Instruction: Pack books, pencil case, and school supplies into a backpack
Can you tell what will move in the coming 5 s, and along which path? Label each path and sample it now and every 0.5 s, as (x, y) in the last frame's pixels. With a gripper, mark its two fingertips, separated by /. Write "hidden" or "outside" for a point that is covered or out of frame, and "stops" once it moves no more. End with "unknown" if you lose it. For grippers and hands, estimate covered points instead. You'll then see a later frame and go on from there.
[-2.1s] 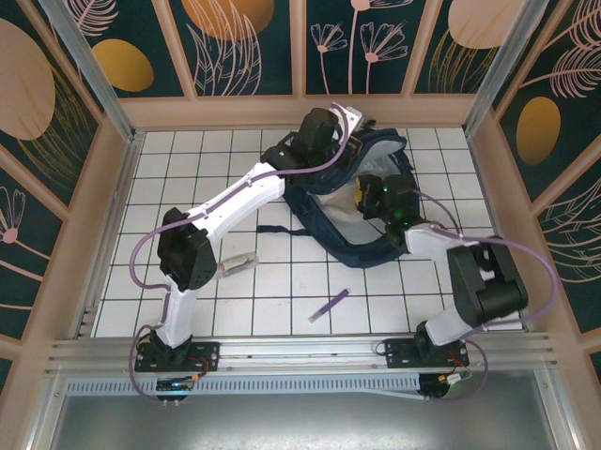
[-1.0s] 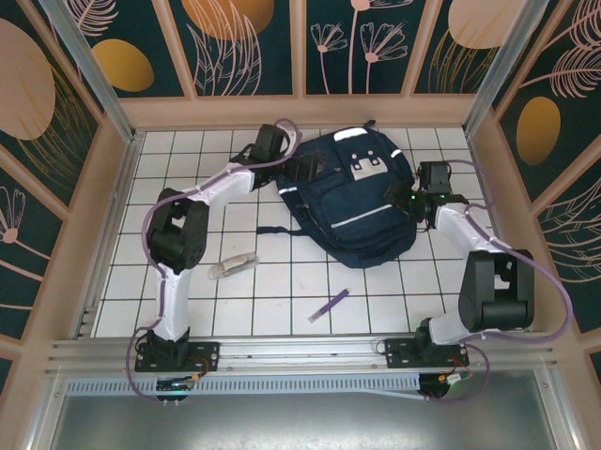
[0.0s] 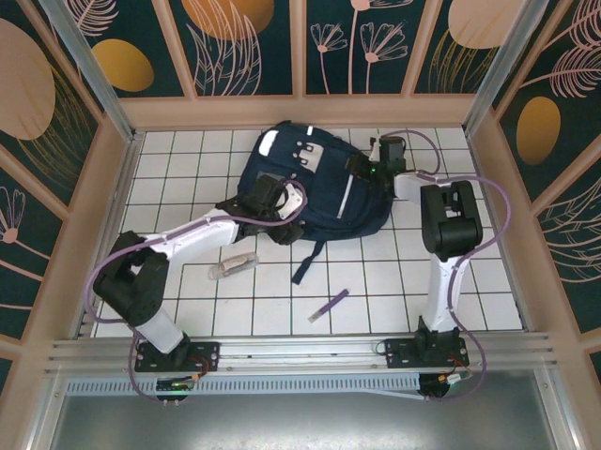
left gripper: (302, 233)/(300, 236) (292, 228)/(288, 231) (285, 226)/(281, 229) (287, 221)/(283, 224) (292, 213)/(286, 218) (296, 213)/(285, 222) (300, 214)/(285, 227) stops
right gripper: (349, 160)/(347, 167) (352, 167)/(349, 174) (348, 176)/(346, 185) (337, 184)/(334, 196) (330, 188)/(328, 201) (322, 195)/(320, 208) (314, 202)/(312, 214) (316, 207)/(317, 220) (315, 209)/(317, 223) (313, 211)/(316, 225) (325, 211)/(329, 226)

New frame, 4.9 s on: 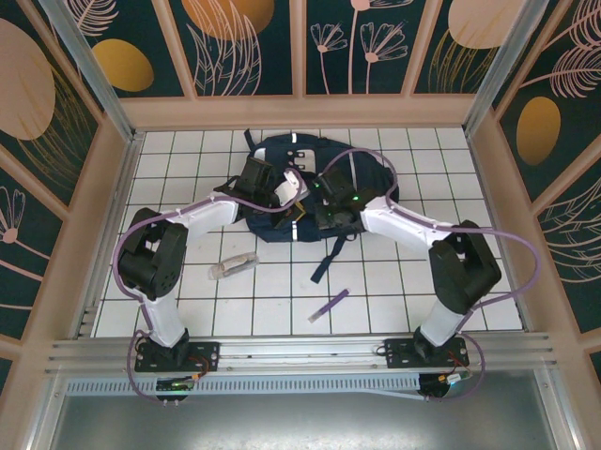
navy blue backpack: (317, 188) (311, 183) (311, 175) (304, 176) (298, 177) (294, 178) (295, 179) (297, 182) stops
left gripper: (305, 213)/(286, 228) (294, 203)/(278, 218) (276, 183)/(267, 195) (276, 189)/(268, 201) (277, 196)/(270, 207) (271, 197)/(267, 206) (259, 190)/(257, 196) (256, 193)/(250, 202) (261, 204)/(249, 219) (257, 203)/(247, 217) (257, 201)/(248, 214)
right gripper: (316, 213)/(320, 228) (353, 205)/(354, 220) (351, 204)/(352, 217) (330, 209)/(333, 223) (308, 214)/(315, 230) (309, 213)/(316, 231) (313, 212)/(320, 228) (282, 219)/(293, 234) (275, 221)/(284, 235) stops

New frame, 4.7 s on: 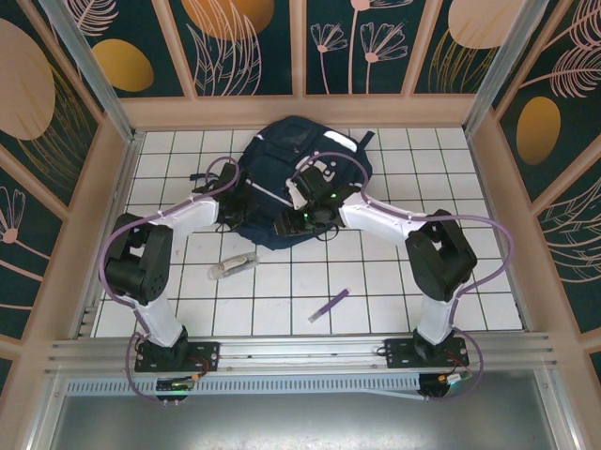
navy blue backpack: (300, 181) (300, 181) (300, 181) (303, 181) (308, 182) (314, 183) (317, 184) (317, 184) (314, 184) (311, 186) (307, 188)
left gripper: (255, 202)/(246, 217) (258, 199)/(249, 213) (260, 196)/(251, 209) (265, 195)/(257, 209) (275, 196)/(268, 212) (284, 198)/(279, 216) (320, 191)/(314, 210) (354, 190)/(343, 200) (353, 194)/(347, 198) (345, 190)/(340, 193) (336, 184)/(331, 186)
right gripper: (275, 223)/(282, 235) (277, 222)/(283, 234) (279, 222)/(284, 232) (291, 216)/(295, 227) (320, 204)/(322, 215) (348, 191)/(348, 203) (388, 168)/(384, 184) (396, 172)/(388, 189) (382, 185)/(375, 202) (364, 195)/(355, 213) (346, 205)/(333, 224)

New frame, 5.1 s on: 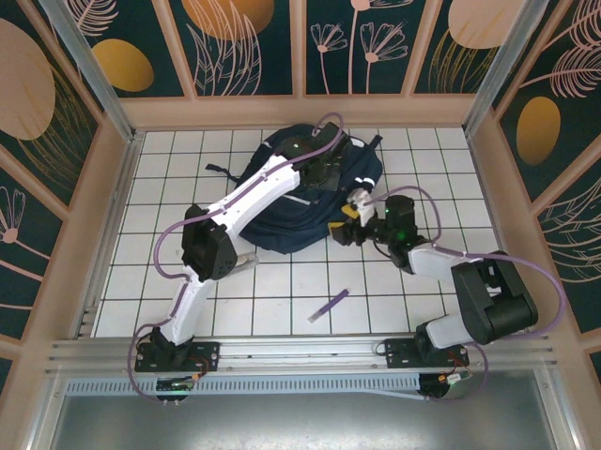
navy blue backpack: (306, 188) (307, 190) (307, 192) (308, 194) (305, 193) (302, 191) (306, 195) (308, 198) (310, 198) (313, 196) (320, 196)
left gripper: (334, 183)/(330, 185) (336, 185)/(331, 187) (337, 188)/(333, 190) (338, 192)/(335, 194) (339, 199)/(335, 201) (340, 206)/(336, 208) (337, 198)/(333, 200) (335, 194)/(332, 196) (337, 194)/(333, 196) (340, 192)/(336, 195) (347, 189)/(343, 192)
right gripper: (343, 207)/(329, 226) (341, 203)/(327, 225) (339, 199)/(325, 223) (340, 196)/(326, 221) (352, 195)/(337, 217) (364, 195)/(348, 213) (347, 194)/(332, 217) (333, 203)/(323, 223) (320, 221)/(316, 234) (306, 235)/(303, 250) (315, 236)/(310, 254)

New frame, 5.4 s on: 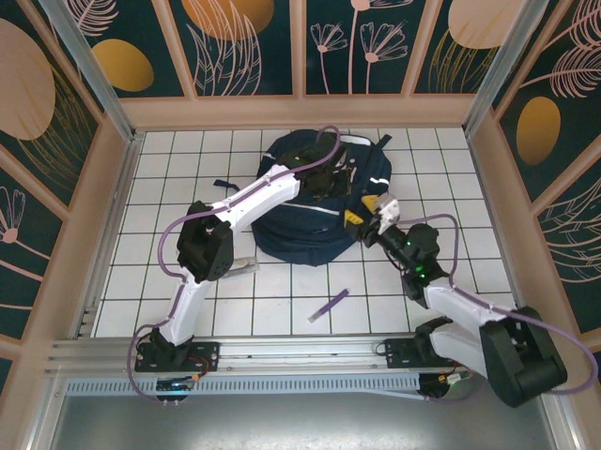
navy blue backpack: (320, 197) (319, 196) (319, 196) (313, 195) (305, 194) (304, 194) (304, 194) (304, 194) (306, 194) (310, 193) (313, 192)
left gripper: (347, 189)/(344, 192) (351, 182)/(346, 201) (337, 214)/(327, 233) (324, 230)/(312, 249) (311, 236)/(300, 253) (299, 236)/(291, 250) (297, 231)/(289, 242) (300, 231)/(295, 237) (302, 227)/(299, 231) (298, 226)/(295, 230) (295, 227)/(292, 231)
right gripper: (362, 198)/(346, 213) (358, 169)/(348, 188) (347, 183)/(340, 200) (340, 188)/(333, 202) (337, 186)/(329, 199) (334, 187)/(328, 198) (333, 186)/(327, 198) (332, 185)/(327, 197) (333, 184)/(329, 195) (342, 181)/(343, 193) (337, 193)/(340, 209)

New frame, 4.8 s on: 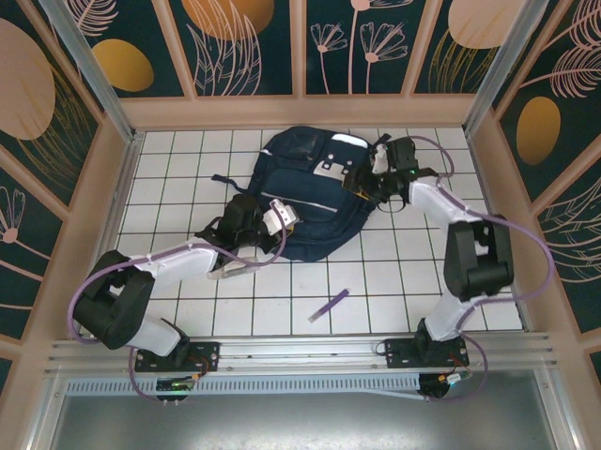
navy blue backpack: (312, 192) (316, 192) (318, 195) (324, 193) (329, 191) (329, 191) (329, 191) (331, 187) (332, 187) (330, 192) (328, 196)
left gripper: (294, 229)/(291, 233) (297, 224)/(293, 229) (287, 222)/(284, 226) (288, 221)/(285, 225) (289, 219)/(285, 225) (284, 207)/(276, 224) (286, 189)/(283, 210) (301, 200)/(299, 217) (305, 202)/(303, 215) (299, 209)/(296, 220) (293, 216)/(288, 226)
right gripper: (347, 177)/(355, 193) (322, 216)/(317, 232) (320, 220)/(319, 231) (308, 218)/(309, 227) (300, 218)/(301, 226) (308, 226)/(309, 233) (310, 227)/(311, 234) (313, 216)/(314, 221) (314, 211)/(315, 215) (316, 214)/(317, 218) (318, 217)/(319, 222)

